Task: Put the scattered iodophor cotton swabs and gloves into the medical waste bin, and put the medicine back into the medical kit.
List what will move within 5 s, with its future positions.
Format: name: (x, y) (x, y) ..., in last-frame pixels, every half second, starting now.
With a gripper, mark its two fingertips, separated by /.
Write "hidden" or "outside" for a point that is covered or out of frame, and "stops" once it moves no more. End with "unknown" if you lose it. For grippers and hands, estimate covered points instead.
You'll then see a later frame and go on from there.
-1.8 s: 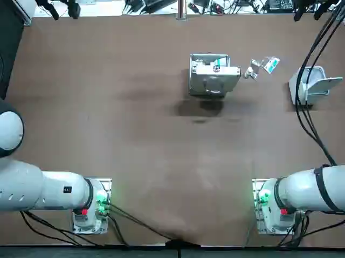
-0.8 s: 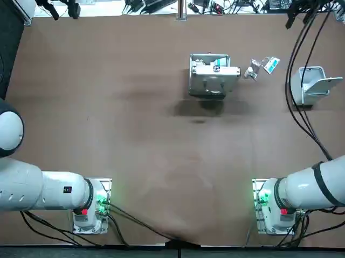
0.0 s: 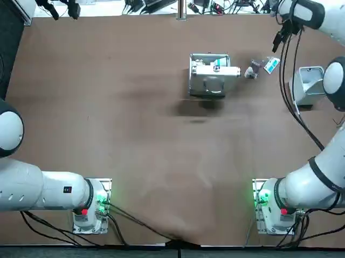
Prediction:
blue and white glove packet: (271, 64) (271, 64) (271, 64) (271, 64) (271, 64) (271, 63) (272, 60) (275, 56) (279, 53) (289, 55) (306, 64)
right gripper: (274, 52)/(281, 43) (272, 58)/(279, 49) (272, 63)/(276, 54) (272, 66)/(274, 57) (272, 64)/(274, 59) (273, 61)/(274, 59) (275, 57)/(277, 56) (280, 53)/(281, 51) (285, 48)/(286, 46) (296, 49)/(297, 48) (313, 58)/(315, 57)

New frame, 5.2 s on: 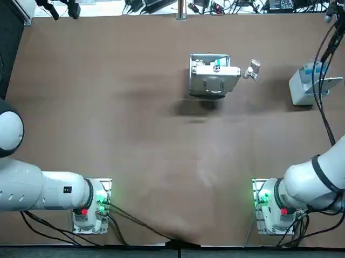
blue and white glove packet: (314, 68) (311, 79) hidden hidden hidden hidden hidden hidden hidden hidden hidden
clear cotton swab packet: (254, 69) (254, 69) (254, 69) (254, 69) (254, 69) (254, 69) (254, 69) (254, 69) (254, 69) (254, 69) (258, 62)
right gripper: (322, 62)/(323, 61) (320, 71)/(322, 69) (315, 65)/(319, 58) (289, 62)/(293, 54) (269, 64)/(273, 56) (260, 76)/(263, 68) (255, 79)/(258, 70) (253, 81)/(256, 72) (252, 80)/(254, 75) (253, 78)/(254, 76) (258, 71)/(259, 69)

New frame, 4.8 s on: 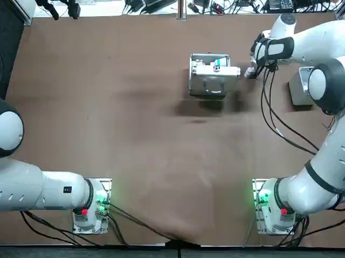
clear cotton swab packet: (254, 68) (265, 49) (286, 42) (302, 55) hidden hidden hidden hidden hidden hidden hidden
right gripper: (253, 77)/(254, 75) (266, 60)/(267, 58) (288, 52)/(289, 49) (305, 62)/(306, 61) (309, 69)/(311, 67) (314, 76)/(317, 73) (310, 72)/(314, 67) (283, 56)/(292, 49) (257, 58)/(268, 52) (246, 67)/(257, 63) (245, 71)/(255, 67)

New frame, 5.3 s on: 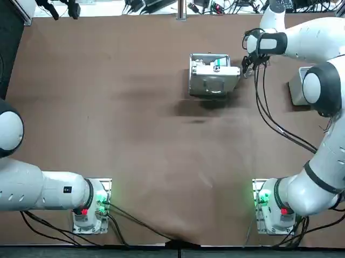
small white medicine bottle: (248, 73) (247, 73) (250, 53) (233, 54) (214, 57) (208, 60) stops
right gripper: (244, 73)/(254, 70) (245, 73)/(252, 70) (247, 52)/(254, 51) (230, 53)/(237, 53) (211, 56)/(218, 56) (205, 60)/(212, 60) (203, 61)/(211, 60) (202, 59)/(214, 60) (204, 50)/(218, 51) (227, 27)/(243, 27) (255, 14)/(272, 12)

